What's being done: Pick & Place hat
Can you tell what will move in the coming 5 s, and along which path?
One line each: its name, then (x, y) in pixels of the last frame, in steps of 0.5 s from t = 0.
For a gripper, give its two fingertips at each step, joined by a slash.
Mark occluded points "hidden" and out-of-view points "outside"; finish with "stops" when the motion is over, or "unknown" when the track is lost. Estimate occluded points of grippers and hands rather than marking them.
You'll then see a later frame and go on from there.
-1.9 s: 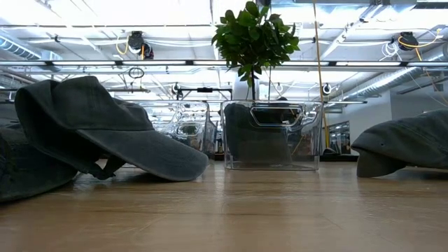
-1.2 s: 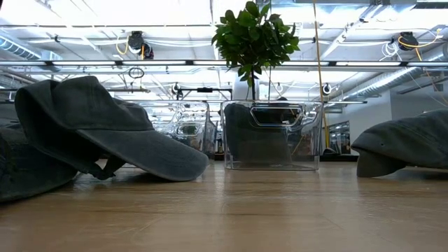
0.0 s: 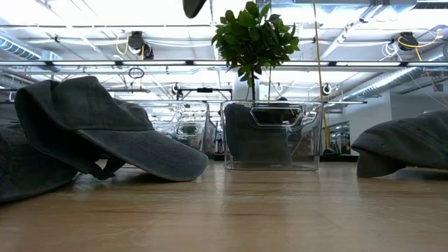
dark grey baseball cap: (196, 4) (265, 18) (260, 34) (261, 38) (262, 43) (262, 48) (264, 59) (264, 73) (260, 88) (256, 100) (257, 110)
robot's right gripper: outside outside outside outside (260, 2)/(260, 2) (260, 2)/(260, 2) (259, 7)/(259, 7) (261, 23)/(261, 23) (258, 36)/(258, 36) (258, 49)/(258, 49) (256, 67)/(256, 67)

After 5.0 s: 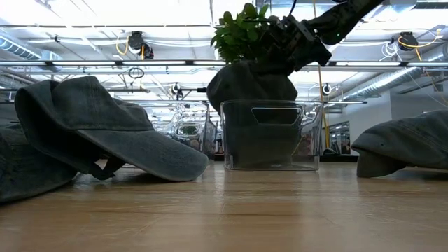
dark grey baseball cap: (257, 110) (261, 121) (264, 127) stops
robot's right gripper: (256, 67)/(256, 67) (271, 101)/(271, 101) (267, 109)/(267, 110) (265, 80)/(264, 83) (272, 45)/(271, 51) (282, 4)/(282, 15) outside outside outside outside (346, 27)/(339, 38)

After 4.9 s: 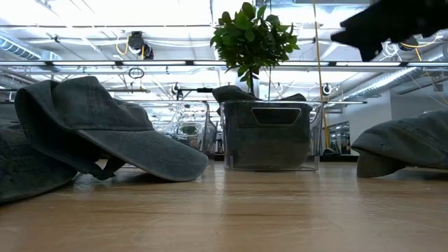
robot's right gripper: (343, 17)/(335, 29) (355, 53)/(347, 62) (356, 61)/(350, 70) (355, 45)/(351, 56) stops

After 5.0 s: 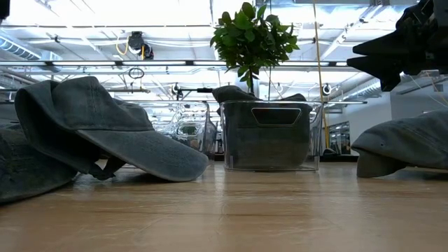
dark grey baseball cap: (25, 164) (25, 164) (25, 164) (25, 164) (25, 164) (25, 164) (25, 164) (25, 164) (25, 164) (19, 165) (14, 166)

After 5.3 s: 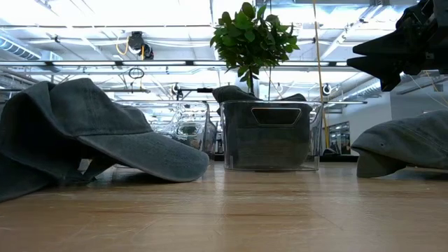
dark grey baseball cap: (10, 168) (14, 52) hidden hidden hidden hidden (168, 18) (192, 20) (216, 21) (215, 19) (213, 17)
robot's left gripper: outside outside outside outside outside outside outside outside (216, 6)/(216, 6) (215, 1)/(215, 1) outside
robot's right gripper: (355, 45)/(351, 56) (355, 45)/(351, 56) (355, 45)/(351, 56) (355, 45)/(351, 56) (355, 45)/(351, 56) (355, 45)/(351, 56) (355, 45)/(351, 56) (355, 45)/(351, 56) (355, 45)/(351, 56) (355, 45)/(351, 56) (362, 5)/(354, 19)

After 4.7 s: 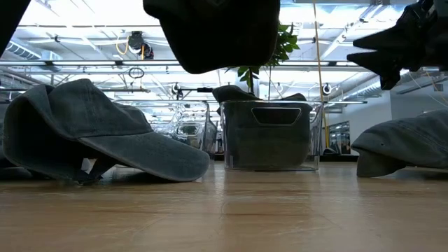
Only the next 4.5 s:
dark grey baseball cap: (214, 18) (213, 15) (212, 12) (212, 10) (211, 8) (211, 8) (211, 7) (212, 5) (214, 1) (215, 1)
robot's right gripper: (355, 42)/(350, 53) outside/(352, 6) outside outside outside outside outside outside outside outside

